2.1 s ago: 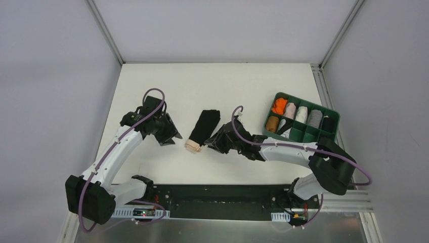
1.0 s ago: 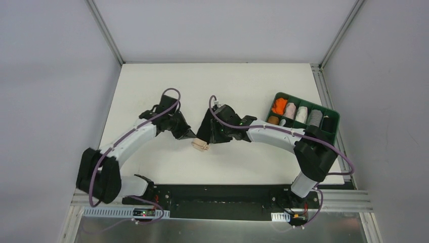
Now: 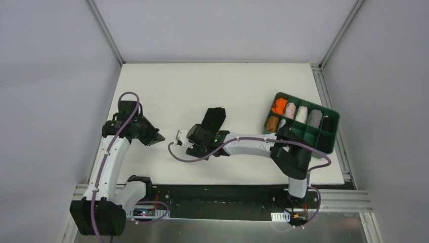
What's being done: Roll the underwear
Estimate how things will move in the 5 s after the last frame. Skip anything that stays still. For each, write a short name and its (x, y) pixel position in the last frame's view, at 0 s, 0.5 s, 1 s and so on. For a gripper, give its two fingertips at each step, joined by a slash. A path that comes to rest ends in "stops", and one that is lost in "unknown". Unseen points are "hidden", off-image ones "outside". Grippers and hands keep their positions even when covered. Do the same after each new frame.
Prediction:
black underwear with beige waistband: (209, 128) (210, 127) (212, 126) (214, 130) (214, 136) stops
robot's left gripper: (163, 138)/(164, 137) (163, 138)/(163, 137) (163, 140)/(163, 139) (169, 153)/(176, 142) (181, 156)/(191, 142) (186, 147)/(196, 137) (194, 147)/(199, 142) (197, 146)/(198, 145) stops
robot's right gripper: (202, 152)/(205, 141) (202, 145)/(204, 140) (202, 139)/(202, 139) (202, 146)/(202, 146) (199, 151)/(199, 151) (199, 152)/(199, 152) (199, 152)/(199, 152) (197, 151)/(206, 143) (196, 158)/(203, 146) (200, 150)/(201, 148) (199, 149)/(199, 149)

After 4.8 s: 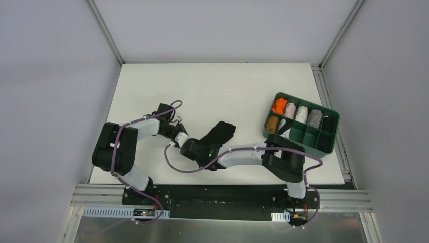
black underwear with beige waistband: (212, 138) (215, 140) (217, 142) (217, 144) (217, 144) (217, 144) (216, 145) (214, 146) stops
robot's right gripper: (200, 150)/(200, 149) (201, 150)/(201, 150) (201, 153)/(201, 153) (201, 156)/(201, 156) (197, 155)/(206, 155) (208, 153)/(219, 151) (210, 151)/(210, 151) (211, 153)/(211, 153) (209, 147)/(212, 146) (208, 155)/(209, 154) (206, 158)/(207, 158)

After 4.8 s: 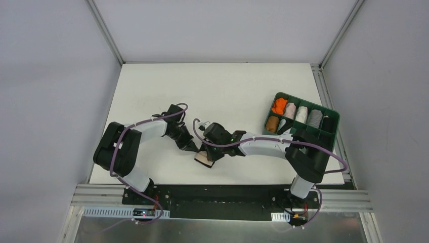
robot's left gripper: (198, 150)/(199, 150) (191, 146)/(195, 142) (189, 159)/(196, 154) (191, 158)/(197, 152) (196, 154)/(197, 153) (195, 155)/(196, 154) (195, 155)/(196, 154) (195, 155)/(196, 154) (191, 152)/(195, 149) (186, 148)/(192, 142) (188, 158)/(199, 149)
robot's right gripper: (208, 159)/(209, 158) (206, 158)/(206, 158) (205, 158)/(206, 157) (205, 158)/(206, 158) (205, 158)/(208, 157) (203, 163)/(211, 153) (201, 168)/(207, 156) (202, 159)/(204, 156) (201, 159)/(201, 158) (203, 161)/(203, 161) (205, 159)/(206, 159)

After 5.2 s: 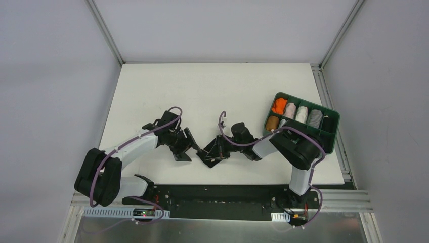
robot's left gripper: (191, 159)/(201, 151) (197, 156)/(204, 150) (204, 152)/(205, 151) (205, 152)/(206, 151) (205, 152)/(206, 151) (206, 152)/(207, 151) (206, 151)/(207, 150) (206, 151)/(207, 149) (199, 154)/(210, 145) (200, 155)/(211, 147) (209, 150)/(211, 149)
robot's right gripper: (205, 158)/(206, 158) (207, 157)/(207, 157) (208, 156)/(209, 157) (214, 158)/(222, 158) (205, 160)/(215, 153) (205, 164)/(215, 154) (212, 158)/(213, 158) (211, 158)/(211, 158) (211, 157)/(211, 157) (212, 155)/(212, 155) (214, 152)/(218, 154)

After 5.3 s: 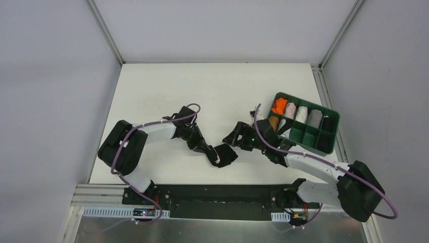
robot's right gripper: (223, 140)/(234, 143) (225, 150)/(237, 155) (225, 153)/(225, 153) (224, 149)/(224, 149) (224, 147)/(225, 147) (226, 144)/(236, 144) (208, 163)/(220, 151) (212, 163)/(217, 156) (214, 160)/(214, 159) stops

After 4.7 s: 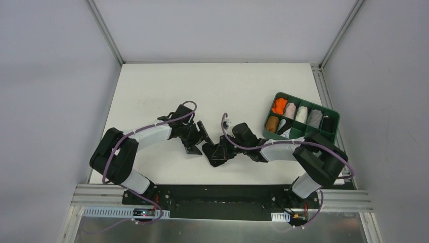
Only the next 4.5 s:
robot's left gripper: (202, 153)/(213, 144) (205, 153)/(212, 148) (209, 151)/(210, 150) (204, 152)/(205, 151) (202, 152)/(203, 151) (205, 150)/(206, 149) (205, 151)/(207, 150) (205, 151)/(207, 150) (199, 152)/(209, 145) (198, 153)/(209, 145)
robot's right gripper: (212, 158)/(213, 157) (213, 157)/(213, 157) (218, 145)/(228, 148) (217, 151)/(224, 155) (214, 146)/(214, 146) (220, 143)/(227, 144) (209, 157)/(220, 148) (208, 160)/(214, 152) (212, 156)/(213, 156) (212, 155)/(212, 155)

